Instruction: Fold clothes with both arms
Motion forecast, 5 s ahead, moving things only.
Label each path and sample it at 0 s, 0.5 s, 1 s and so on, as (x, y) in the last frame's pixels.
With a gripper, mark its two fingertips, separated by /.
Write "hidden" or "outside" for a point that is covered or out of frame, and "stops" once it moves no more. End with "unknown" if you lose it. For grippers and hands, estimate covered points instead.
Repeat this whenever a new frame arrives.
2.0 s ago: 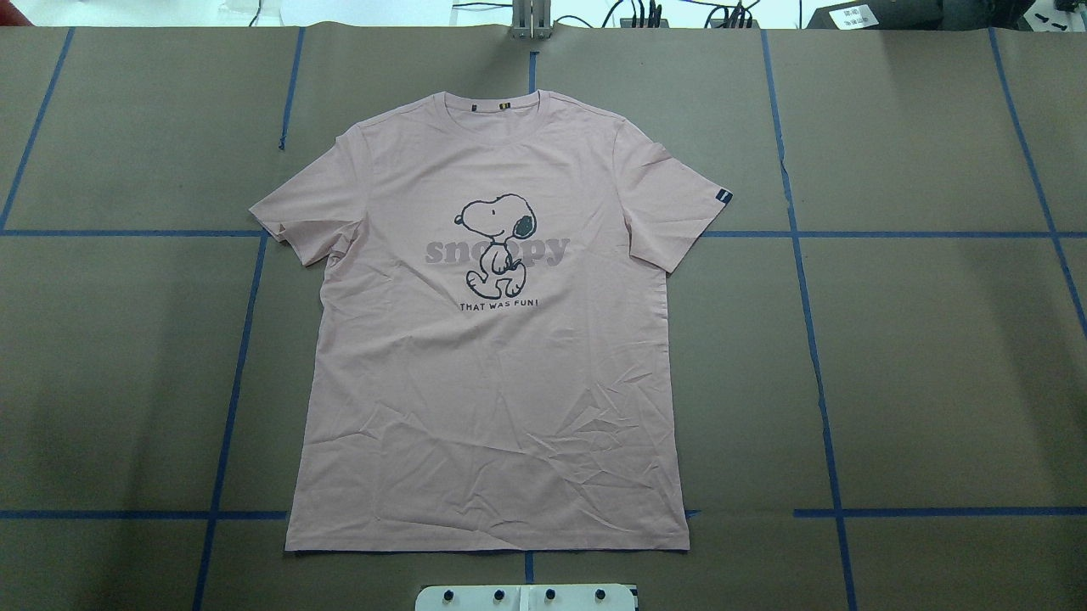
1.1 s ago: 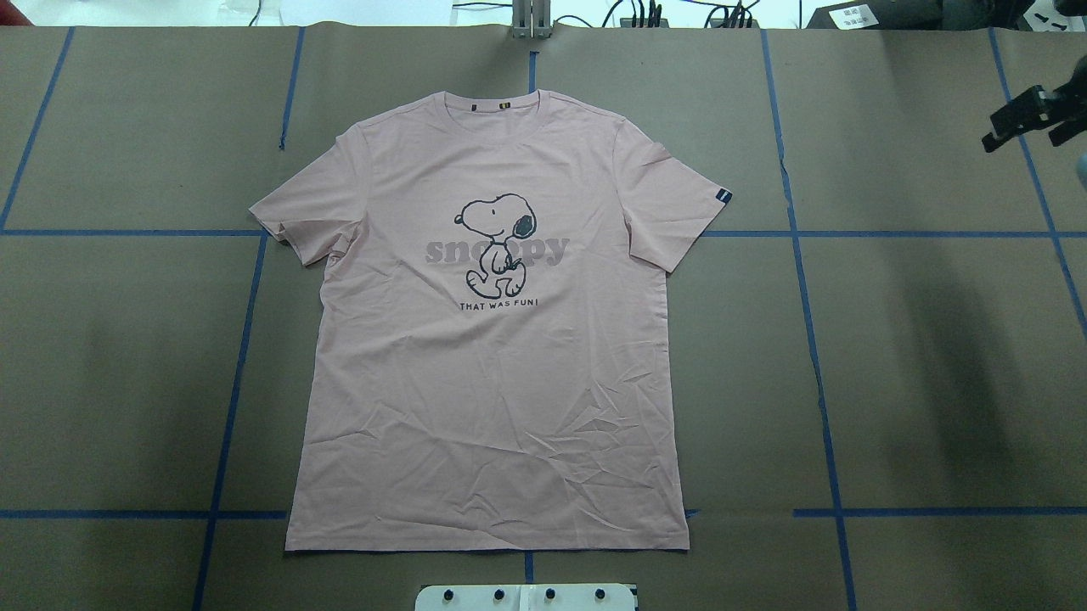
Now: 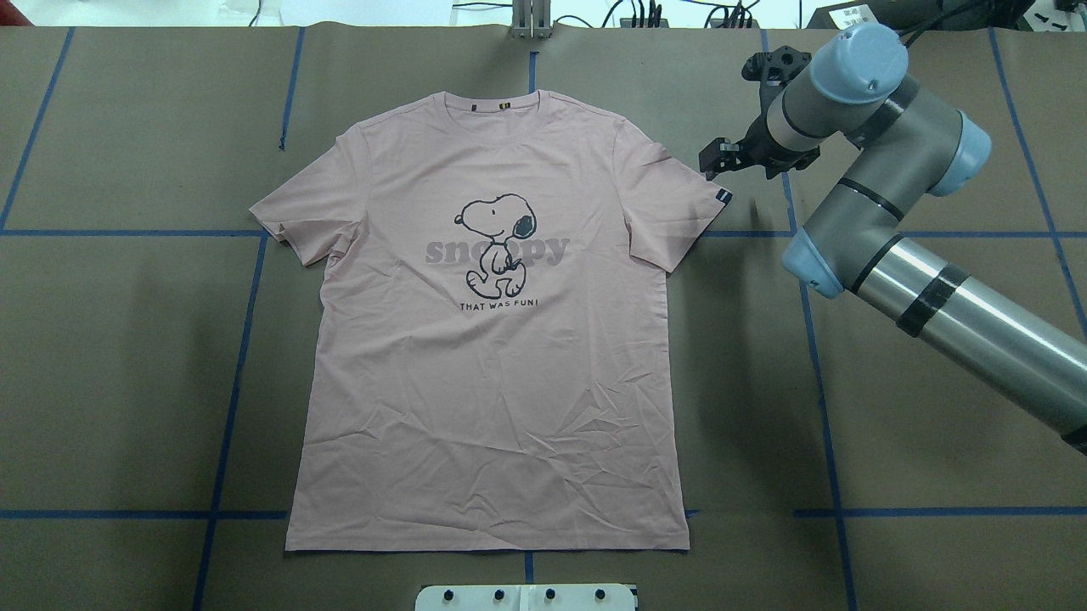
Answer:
robot's left gripper: outside outside outside outside outside outside outside outside outside/(11, 127) (111, 143)/(171, 139) (217, 185)/(273, 174)
robot's right gripper: (708, 176)/(764, 174) (701, 190)/(753, 187) (703, 193)/(749, 190) (712, 195)/(733, 193) (706, 186)/(707, 186) (645, 187)/(646, 187) (564, 167)/(566, 166) (544, 165)/(562, 163) (522, 166)/(578, 159) (568, 177)/(630, 172) (682, 168)/(750, 165)

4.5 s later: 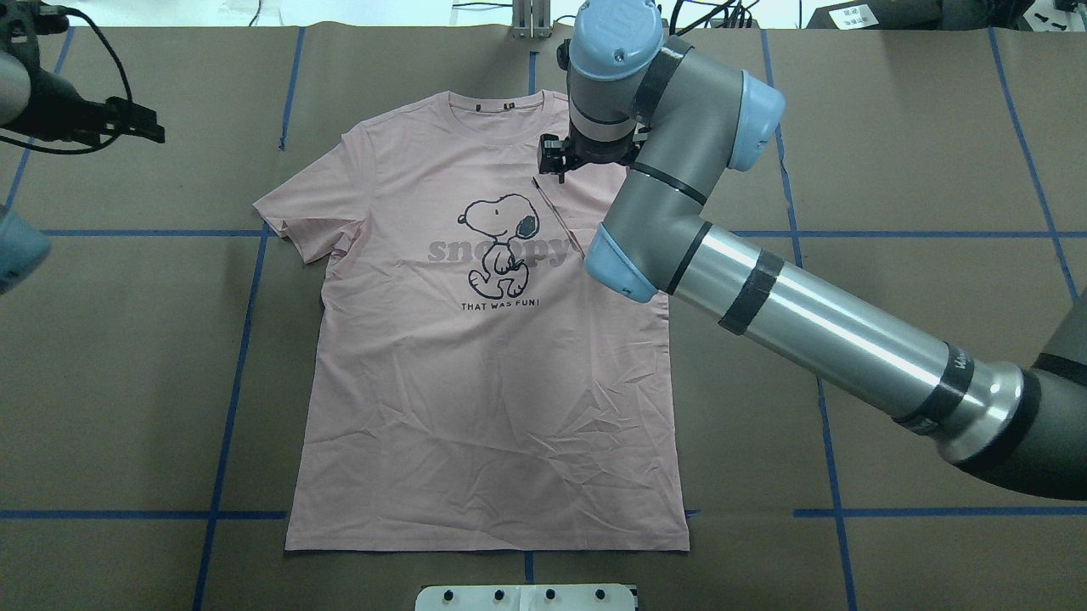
robot's left gripper: (107, 142)/(166, 138) (216, 184)/(273, 173) (231, 203)/(287, 193) (239, 209)/(288, 201) (255, 207)/(279, 203) (292, 197)/(292, 197) (403, 187)/(404, 186) (429, 175)/(430, 174) (431, 174)/(456, 163) (367, 218)/(426, 202) (282, 257)/(347, 248)
robot's right gripper: (565, 177)/(627, 172) (681, 168)/(748, 166) (704, 171)/(772, 167) (705, 170)/(772, 167) (704, 170)/(771, 166) (704, 170)/(772, 166) (704, 169)/(771, 167) (703, 171)/(770, 169) (711, 183)/(776, 180) (698, 245)/(765, 249) (656, 399)/(725, 409)

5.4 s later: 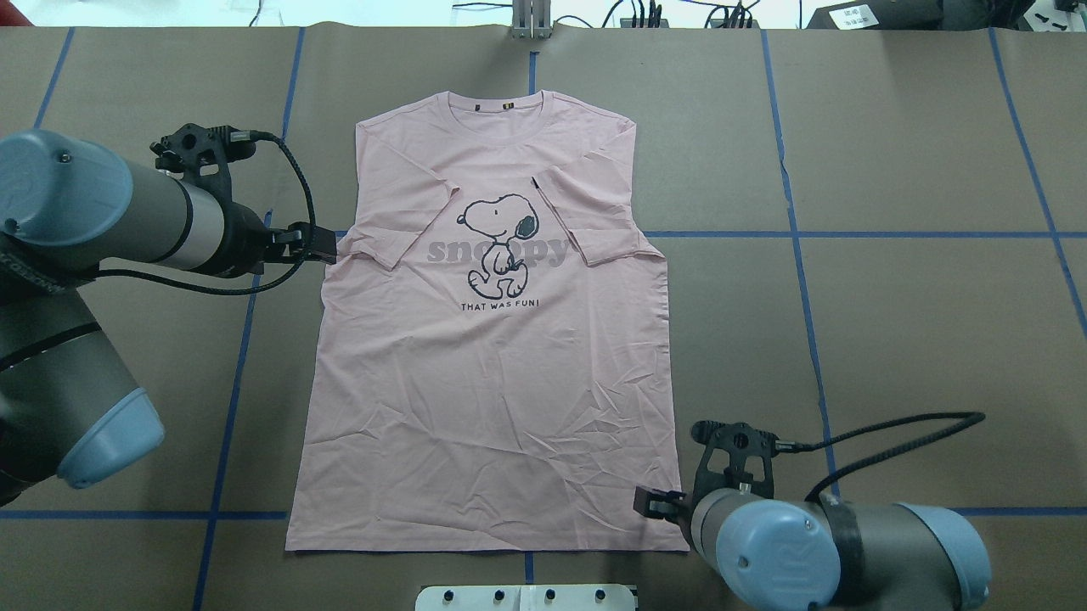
robot's left gripper: (267, 264)/(333, 255) (268, 265)/(333, 256) (267, 265)/(332, 256) (267, 266)/(332, 257) (271, 271)/(336, 260) (292, 393)/(354, 367) (286, 511)/(348, 478) (288, 548)/(350, 512) (293, 554)/(350, 521) (325, 540)/(330, 537) (322, 546)/(324, 545)
robot's right gripper: (656, 498)/(724, 511) (659, 538)/(727, 550) (662, 538)/(716, 548) (679, 531)/(696, 534) (676, 529)/(677, 529) (659, 506)/(661, 507) (658, 498)/(659, 499) (656, 497)/(657, 497) (655, 497)/(657, 497) (655, 497)/(657, 497) (670, 499)/(672, 500)

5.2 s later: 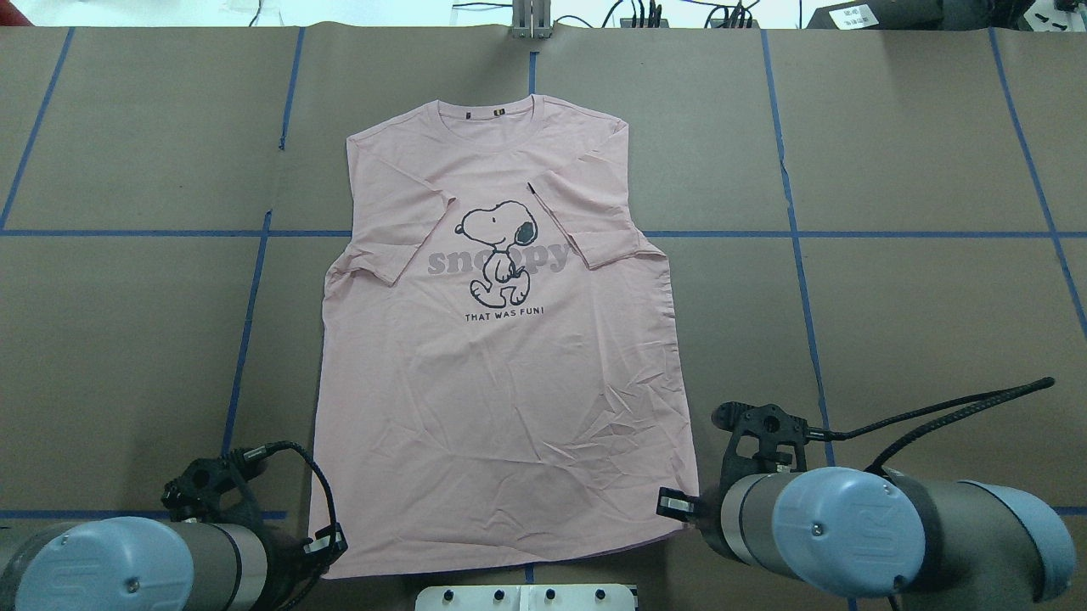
pink Snoopy t-shirt: (498, 346) (501, 349) (504, 352) (508, 355) (502, 334) (497, 314) (496, 300) stops
robot's left gripper: (323, 558)/(325, 557) outside (304, 605)/(307, 604) (298, 437)/(300, 437) (320, 273)/(321, 273) (302, 227)/(304, 226) (303, 227)/(305, 227) (315, 221)/(316, 220) (293, 215)/(326, 207) (281, 214)/(343, 197) (288, 210)/(351, 192)
robot's right gripper: (686, 511)/(688, 511) outside (732, 557)/(734, 557) (701, 327)/(702, 327) (653, 233)/(655, 233) (641, 187)/(643, 187) (643, 164)/(644, 164) (630, 160)/(632, 160) (618, 166)/(644, 168) (630, 229)/(691, 234) (639, 339)/(702, 347)

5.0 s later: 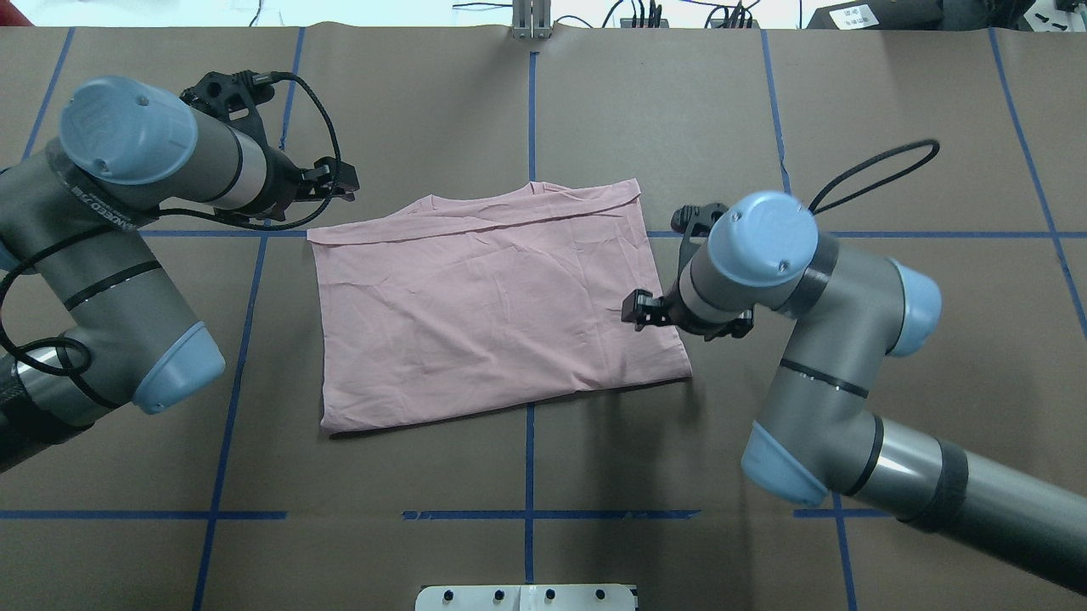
pink Snoopy t-shirt: (498, 304) (498, 304) (498, 304) (498, 304) (521, 317) (578, 365) (612, 401) (624, 420) stops
robot's left gripper: (288, 210)/(351, 192) (294, 208)/(356, 188) (293, 209)/(356, 188) (293, 208)/(356, 187) (294, 209)/(357, 188) (297, 210)/(360, 189) (303, 216)/(366, 195) (354, 306)/(413, 275) (398, 453)/(453, 413) (402, 492)/(453, 453) (418, 480)/(442, 462)
robot's right gripper: (638, 341)/(701, 349) (644, 355)/(707, 362) (651, 358)/(705, 364) (673, 361)/(678, 362) (705, 378)/(705, 378) (767, 479)/(767, 479) (795, 583)/(796, 583) (739, 543)/(792, 548) (704, 433)/(775, 448) (701, 412)/(771, 427) (701, 410)/(772, 425)

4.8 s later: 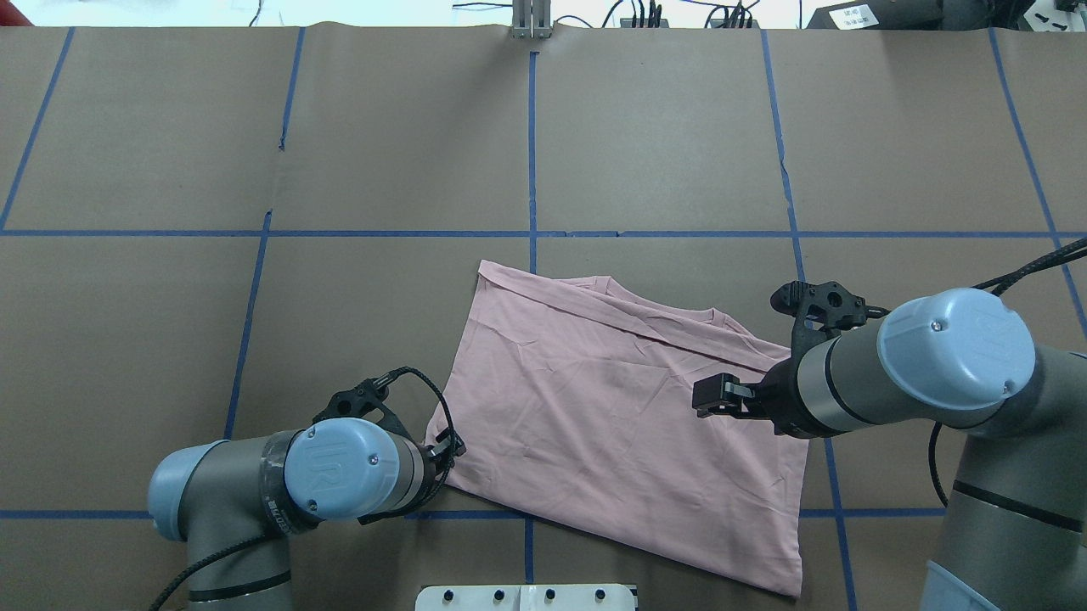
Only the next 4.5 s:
pink Snoopy t-shirt: (625, 421) (625, 421) (612, 411) (552, 373) (522, 347) (513, 328) stops
robot's left gripper: (407, 491)/(450, 457) (430, 467)/(431, 467) (411, 407)/(411, 407) (362, 301)/(362, 300) (381, 197)/(381, 197) (424, 161)/(425, 160) (406, 165)/(440, 150) (351, 237)/(409, 208) (368, 439)/(420, 392) (384, 527)/(432, 474)
robot's right gripper: (701, 410)/(771, 425) (702, 409)/(772, 425) (704, 407)/(774, 423) (704, 401)/(774, 418) (705, 393)/(774, 411) (709, 382)/(778, 401) (711, 375)/(780, 394) (706, 369)/(775, 388) stops

